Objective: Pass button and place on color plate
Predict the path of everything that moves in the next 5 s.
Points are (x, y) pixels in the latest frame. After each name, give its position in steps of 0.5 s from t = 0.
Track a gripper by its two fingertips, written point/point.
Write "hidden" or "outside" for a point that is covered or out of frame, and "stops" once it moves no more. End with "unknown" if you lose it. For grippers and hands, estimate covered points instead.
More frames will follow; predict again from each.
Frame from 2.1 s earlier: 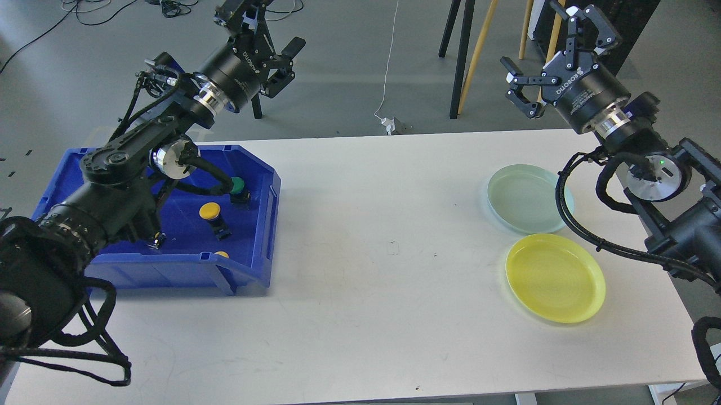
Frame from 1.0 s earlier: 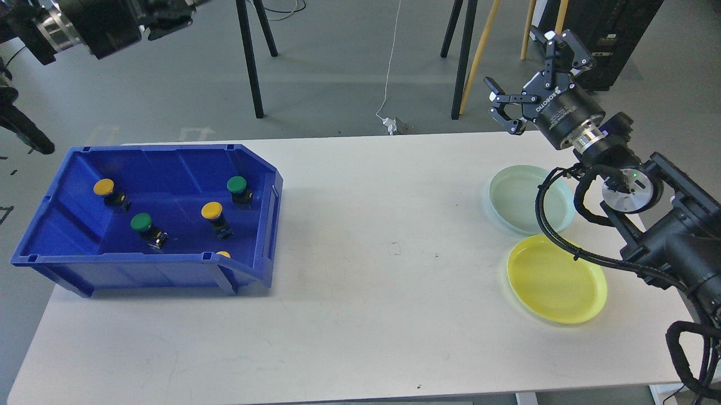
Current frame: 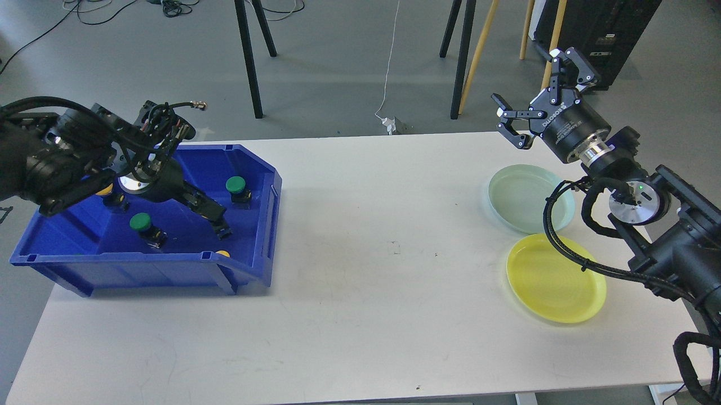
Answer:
yellow push button: (215, 219) (216, 219) (217, 219) (262, 182) (389, 103) (458, 108) (461, 109) (461, 109) (458, 115) (455, 111) (454, 109)
robot's left gripper: (215, 211)/(181, 190) (224, 220)/(193, 202) (211, 214)/(208, 212) (194, 167)/(193, 166) (398, 96)/(397, 98) (437, 101)/(435, 103) (440, 103)/(438, 105) (439, 102)/(437, 104) (441, 106)/(439, 108) (438, 98)/(437, 100) (437, 98)/(436, 100)
robot's right gripper: (536, 47)/(496, 92) (536, 55)/(496, 99) (536, 65)/(497, 108) (542, 69)/(503, 111) (560, 75)/(533, 126) (510, 100)/(485, 153) (498, 90)/(470, 142) (458, 108)/(456, 112) (459, 107)/(459, 108) (484, 98)/(458, 151) (488, 102)/(459, 154)

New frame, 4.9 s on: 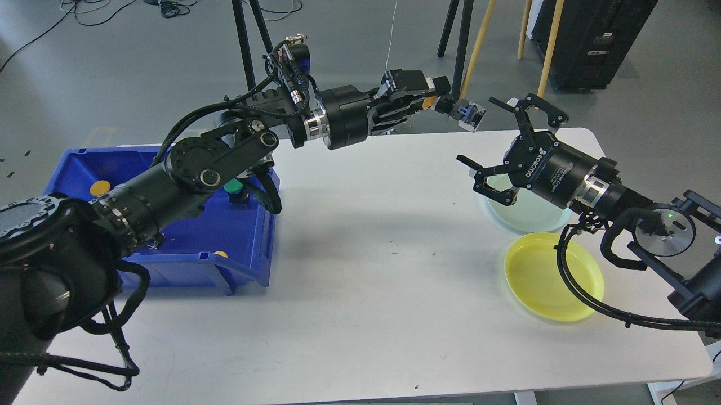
yellow push button: (454, 109) (453, 108) (452, 108) (453, 107) (477, 120) (574, 231) (583, 257) (574, 280) stops
green push button: (146, 231) (146, 231) (146, 231) (146, 231) (146, 231) (146, 231) (146, 231) (146, 231) (180, 207) (267, 145) (353, 87)
robot's left gripper: (437, 98)/(436, 100) (435, 97)/(434, 100) (434, 96)/(433, 99) (438, 92)/(431, 103) (430, 63)/(416, 98) (272, 78)/(244, 86) (158, 219)/(127, 193) (148, 234)/(115, 212) (148, 231)/(130, 221) (164, 198)/(163, 197) (353, 82)/(352, 83)
robot's right gripper: (491, 99)/(461, 152) (477, 99)/(450, 154) (456, 109)/(447, 127) (457, 106)/(457, 106) (479, 110)/(479, 111) (577, 233)/(574, 235) (612, 256)/(579, 269) (635, 242)/(581, 261) (642, 255)/(586, 273) (648, 266)/(592, 283) (661, 132)/(606, 180)

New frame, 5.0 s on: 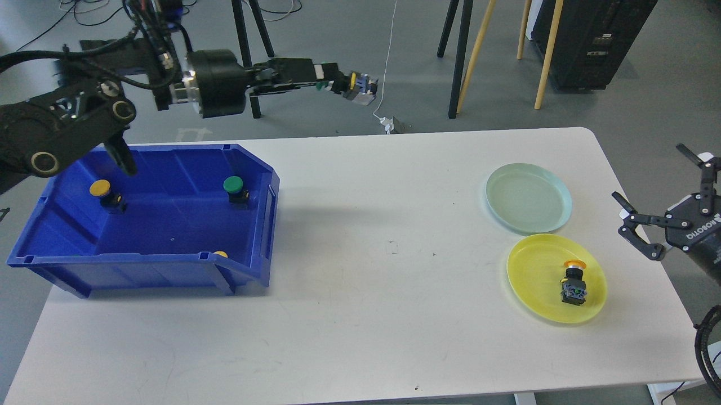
green push button: (349, 85) (437, 120) (448, 105) (451, 106) (453, 107) (454, 108) (456, 109) (492, 119) (564, 147) (557, 167) (550, 188)
robot's left gripper: (343, 81)/(342, 81) (418, 117)/(416, 118) (425, 103)/(424, 104) (429, 105)/(428, 107) (430, 106)/(428, 108) (432, 107)/(430, 108) (439, 100)/(420, 117) (419, 58)/(402, 90) (291, 14)/(295, 58) (273, 18)/(279, 62) (268, 18)/(275, 62)
robot's right gripper: (669, 139)/(612, 185) (531, 84)/(500, 140) (501, 94)/(469, 145) (494, 90)/(462, 141) (483, 89)/(455, 134) (464, 95)/(449, 119) (454, 105)/(454, 105) (479, 112)/(479, 112) (558, 155)/(558, 156) (562, 180)/(532, 211) (542, 137)/(512, 173)

